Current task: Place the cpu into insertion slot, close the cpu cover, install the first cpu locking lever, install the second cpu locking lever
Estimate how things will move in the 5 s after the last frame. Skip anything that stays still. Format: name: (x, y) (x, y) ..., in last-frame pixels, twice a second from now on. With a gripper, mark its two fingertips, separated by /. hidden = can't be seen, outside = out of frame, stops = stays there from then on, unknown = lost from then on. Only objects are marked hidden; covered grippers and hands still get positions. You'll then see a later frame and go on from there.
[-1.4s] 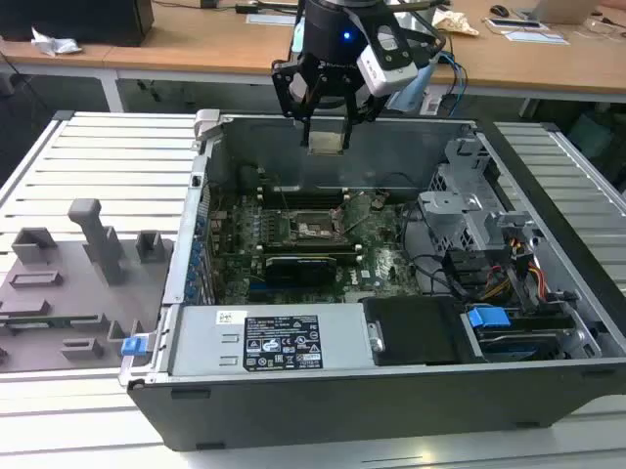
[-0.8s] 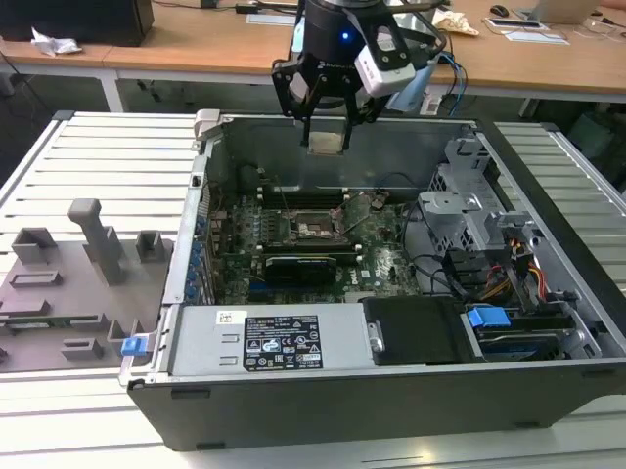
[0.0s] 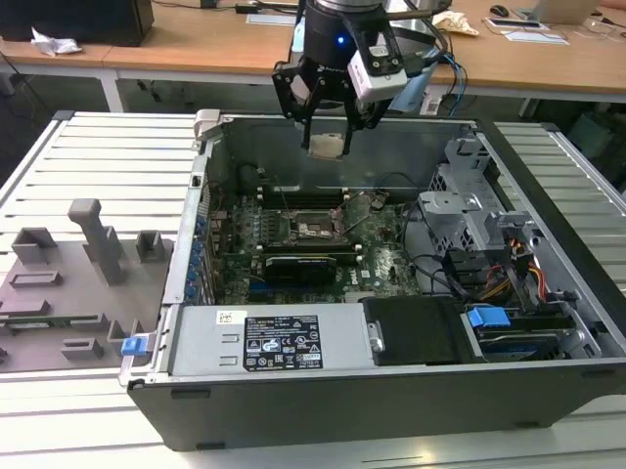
silver square CPU: (326, 147) (326, 149) (326, 151) (326, 153) (325, 155) (325, 157) (325, 159) (325, 160) stops
gripper: (341, 164)/(308, 160) (342, 168)/(309, 162) (342, 170)/(310, 162) (342, 172)/(310, 164) (342, 173)/(310, 165) (341, 175)/(310, 166) (341, 177)/(311, 167) (341, 180)/(312, 168) (341, 181)/(312, 169) stops

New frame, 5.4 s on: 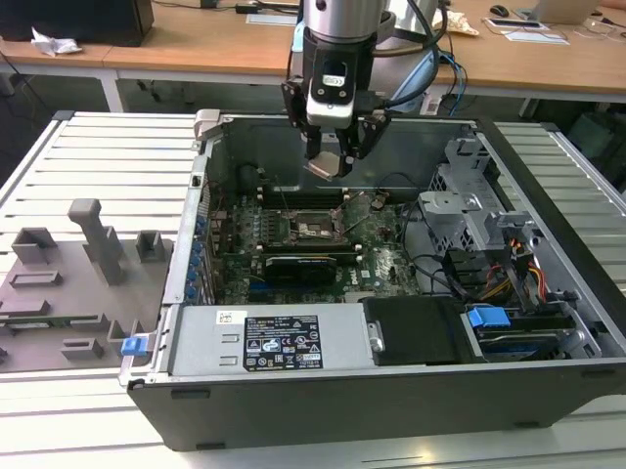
silver square CPU: (325, 166) (325, 167) (325, 169) (325, 170) (325, 171) (325, 171) (325, 173) (325, 175) (325, 178) (324, 181) (322, 183)
gripper: (341, 186)/(314, 172) (341, 188)/(315, 173) (341, 189)/(315, 174) (341, 191)/(316, 175) (340, 192)/(317, 176) (340, 194)/(317, 177) (340, 196)/(318, 178) (339, 198)/(319, 180) (339, 200)/(320, 182) (335, 204)/(318, 184) (332, 206)/(316, 186)

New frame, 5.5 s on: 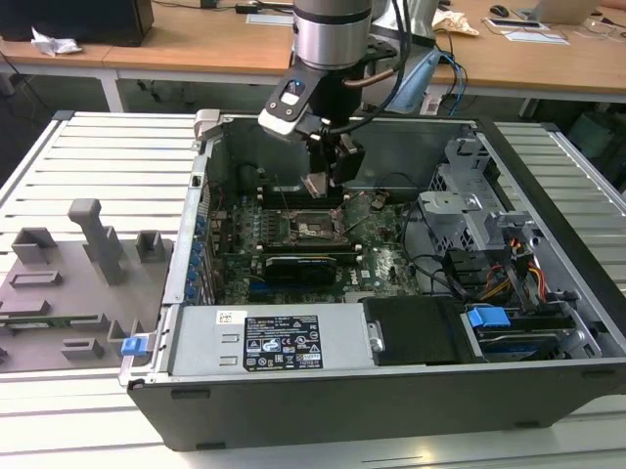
silver square CPU: (320, 185) (319, 189) (319, 193) (319, 197) (319, 200) (318, 203) (317, 206) (316, 210) (315, 213) (313, 218) (313, 221)
gripper: (331, 208)/(318, 188) (330, 213)/(319, 192) (327, 219)/(319, 198) (326, 222)/(319, 201) (324, 226)/(321, 204) (323, 229)/(321, 207) (322, 231)/(320, 210) (320, 233)/(317, 212) (319, 233)/(316, 212) (318, 240)/(315, 219) (317, 243)/(314, 222)

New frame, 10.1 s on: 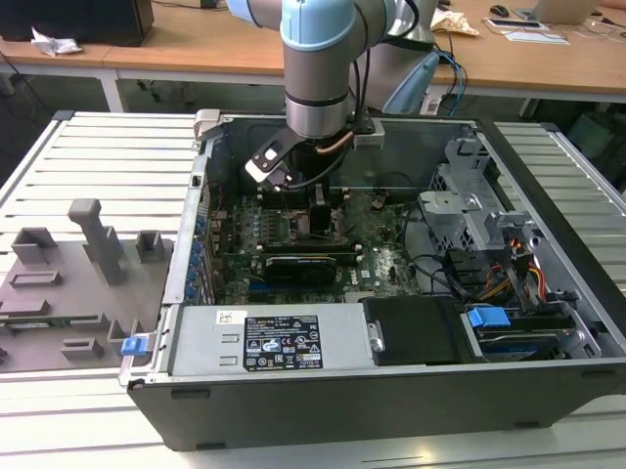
gripper: (317, 249)/(313, 223) (318, 247)/(314, 223) (317, 238)/(316, 230) (317, 233)/(317, 233) (317, 233)/(317, 232) (317, 230)/(317, 230) (317, 228)/(317, 227) (318, 225)/(318, 225) (318, 219)/(318, 218) (327, 212)/(327, 212) (339, 210)/(339, 210)

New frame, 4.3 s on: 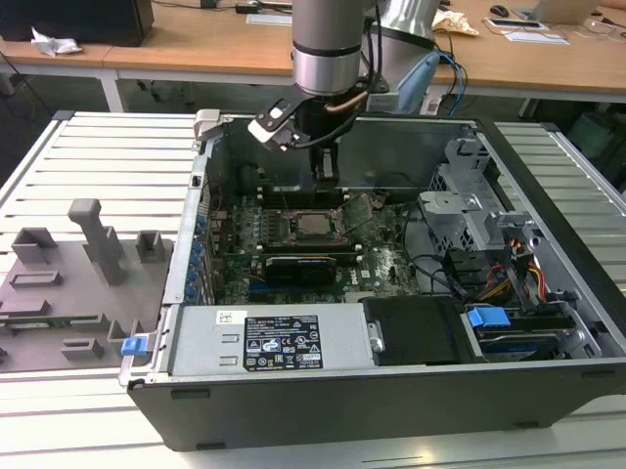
gripper: (319, 212)/(319, 212) (333, 210)/(333, 210) (346, 210)/(346, 210) (356, 210)/(356, 210) (362, 209)/(362, 209) (367, 209)/(367, 209) (371, 210)/(371, 210) (374, 210)/(374, 210) (377, 210)/(376, 210) (380, 211)/(380, 210) (382, 211)/(381, 211)

